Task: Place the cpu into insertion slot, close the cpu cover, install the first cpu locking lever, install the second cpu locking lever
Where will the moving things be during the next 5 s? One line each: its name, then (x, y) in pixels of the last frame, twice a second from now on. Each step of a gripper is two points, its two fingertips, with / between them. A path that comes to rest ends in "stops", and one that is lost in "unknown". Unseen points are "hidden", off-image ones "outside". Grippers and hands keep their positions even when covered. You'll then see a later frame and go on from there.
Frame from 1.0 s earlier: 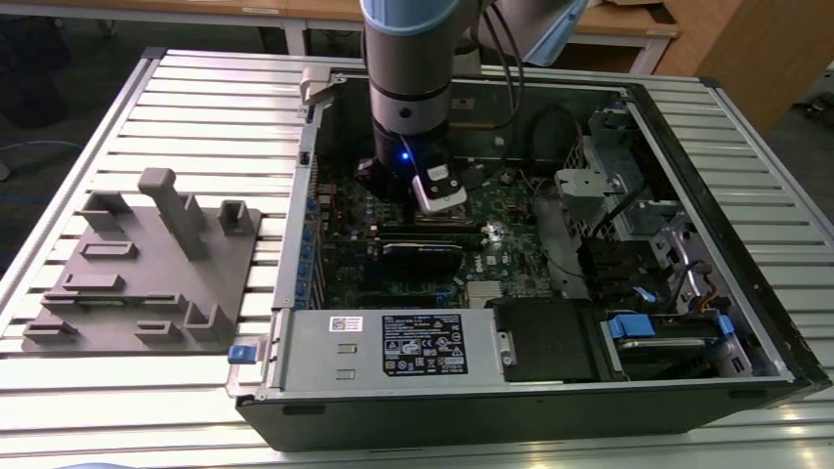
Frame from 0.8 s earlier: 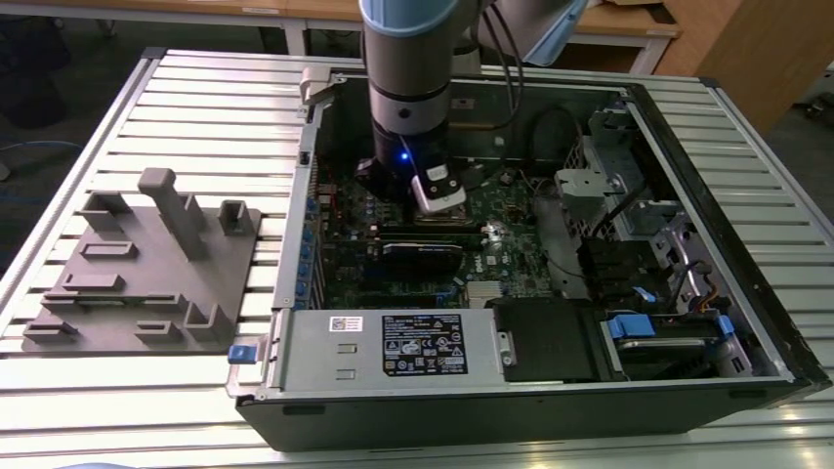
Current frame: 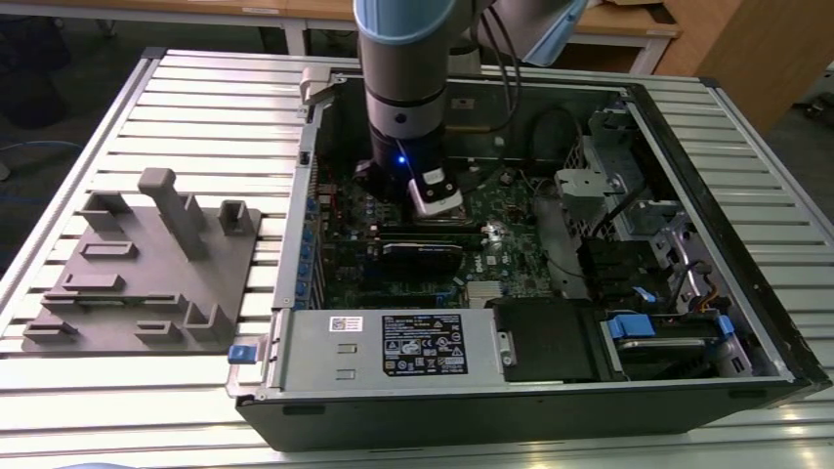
gripper: (407, 220)/(407, 220) (406, 221)/(406, 221) (406, 221)/(406, 221) (405, 223)/(405, 223) (404, 222)/(404, 222) (405, 218)/(405, 218) (407, 215)/(407, 215) (418, 215)/(417, 215) (424, 212)/(424, 212) (424, 205)/(424, 205) (431, 203)/(431, 203)

